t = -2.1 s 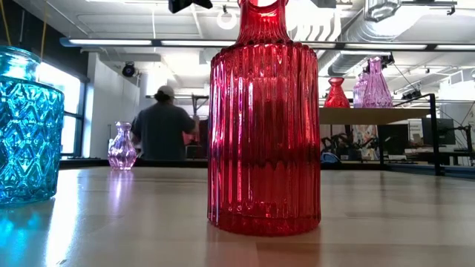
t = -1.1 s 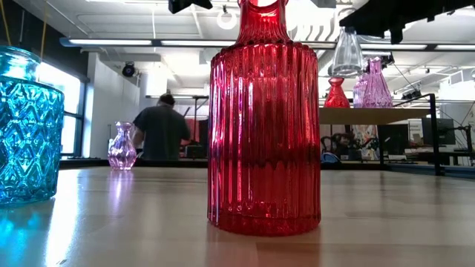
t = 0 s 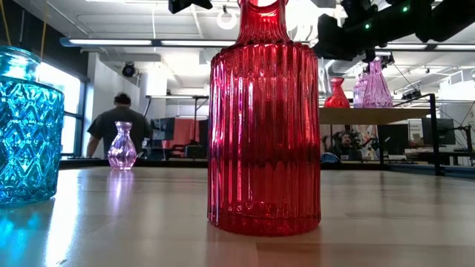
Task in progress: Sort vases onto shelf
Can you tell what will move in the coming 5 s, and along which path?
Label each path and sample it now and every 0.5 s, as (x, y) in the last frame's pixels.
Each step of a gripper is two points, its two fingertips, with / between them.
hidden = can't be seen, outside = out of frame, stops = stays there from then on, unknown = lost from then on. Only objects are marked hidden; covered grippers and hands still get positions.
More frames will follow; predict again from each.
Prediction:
clear glass vase: (317, 70) (311, 78) (309, 84) (306, 86) stops
robot's right gripper: (310, 53)/(314, 55) (303, 64)/(308, 65) (303, 69)/(307, 70) (301, 71)/(305, 73) (300, 72)/(306, 74) (297, 64)/(303, 67) (294, 66)/(300, 68) (295, 71)/(302, 73) stops

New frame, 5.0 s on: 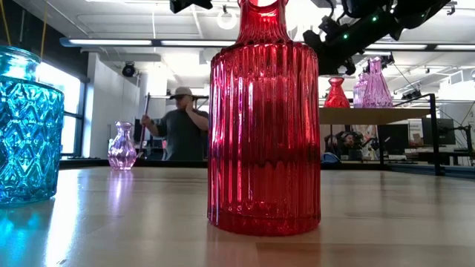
robot's left gripper: (211, 8)/(212, 1) (211, 8)/(212, 1) (211, 8)/(212, 2) (211, 8)/(212, 2) (211, 8)/(212, 2) (211, 8)/(212, 2) (211, 8)/(212, 2) (210, 8)/(211, 2) (200, 15)/(201, 8) (180, 15)/(178, 8) (173, 1)/outside
robot's right gripper: (298, 73)/(305, 76) (306, 64)/(313, 68) (307, 66)/(313, 73) (299, 71)/(302, 75) (297, 83)/(300, 86) (300, 85)/(303, 88) (300, 85)/(304, 88) (301, 71)/(305, 75) (307, 27)/(309, 35) outside outside

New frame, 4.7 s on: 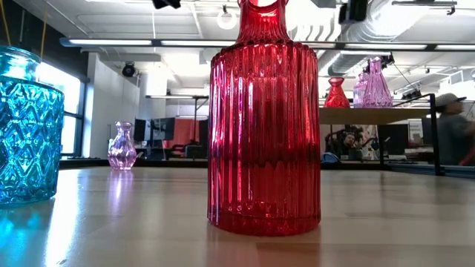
robot's left gripper: (177, 9)/(175, 2) outside outside outside outside outside outside outside outside outside outside
robot's right gripper: outside outside outside outside outside outside outside outside/(278, 4) outside/(269, 12) outside/(270, 19) (267, 21)/(273, 39)

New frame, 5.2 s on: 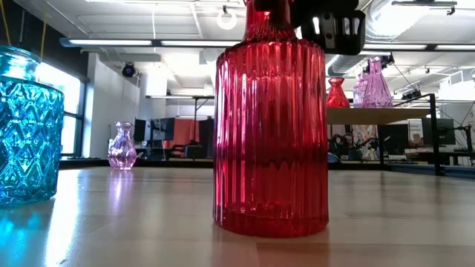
red ribbed bottle vase: (271, 123) (268, 122) (297, 122) (319, 111) (323, 56) (323, 28) (338, 36) (347, 56) (346, 65) (346, 74) (345, 83)
robot's left gripper: outside outside outside outside outside outside outside (177, 11)/(175, 5) (181, 23)/(181, 19) (182, 26)/(183, 21) (190, 25)/(191, 21)
robot's right gripper: (270, 28)/(273, 37) (275, 36)/(276, 37) (292, 29)/(292, 29) (307, 34)/(307, 34) outside outside (338, 5)/(338, 5) (346, 27)/(346, 27) (346, 39)/(346, 39) (350, 52)/(350, 52) (345, 57)/(345, 57)

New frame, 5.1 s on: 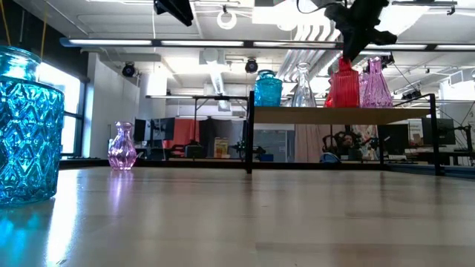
robot's right gripper: (346, 62)/(346, 62) (345, 66)/(345, 66) (346, 67)/(346, 67) (345, 67)/(345, 67) (338, 64)/(343, 67) (340, 65)/(345, 68) (347, 68)/(352, 70) (346, 67)/(351, 69) (342, 66)/(347, 68) stops

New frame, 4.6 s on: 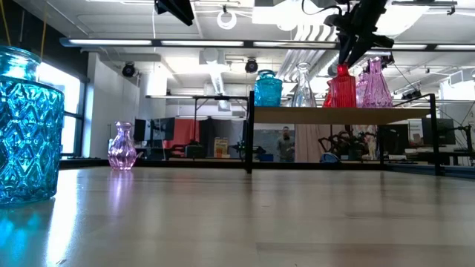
robot's right gripper: (341, 66)/(346, 68) (340, 63)/(345, 65) (340, 36)/(345, 39) (352, 6)/(357, 11) outside outside outside outside outside outside outside

